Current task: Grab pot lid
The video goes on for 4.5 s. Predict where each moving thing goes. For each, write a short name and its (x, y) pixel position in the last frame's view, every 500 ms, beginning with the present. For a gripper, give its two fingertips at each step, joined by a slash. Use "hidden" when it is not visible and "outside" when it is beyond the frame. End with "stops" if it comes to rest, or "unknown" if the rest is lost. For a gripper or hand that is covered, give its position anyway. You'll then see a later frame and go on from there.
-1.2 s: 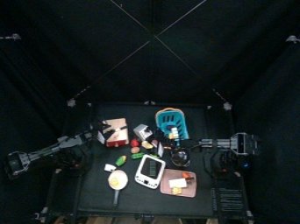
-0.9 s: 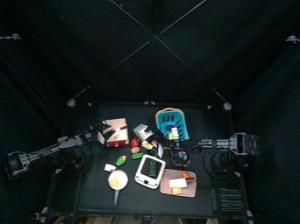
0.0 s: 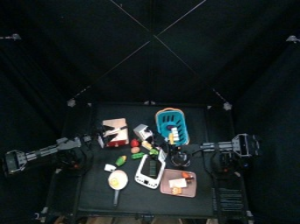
right gripper: (150, 143)/(153, 136) (158, 150)/(161, 143) (167, 155)/(171, 149) (170, 155)/(174, 148) (174, 154)/(177, 147) (175, 155)/(178, 148) (176, 157)/(179, 149) (177, 157)/(180, 150) (178, 157)/(180, 152) (179, 157)/(180, 153)

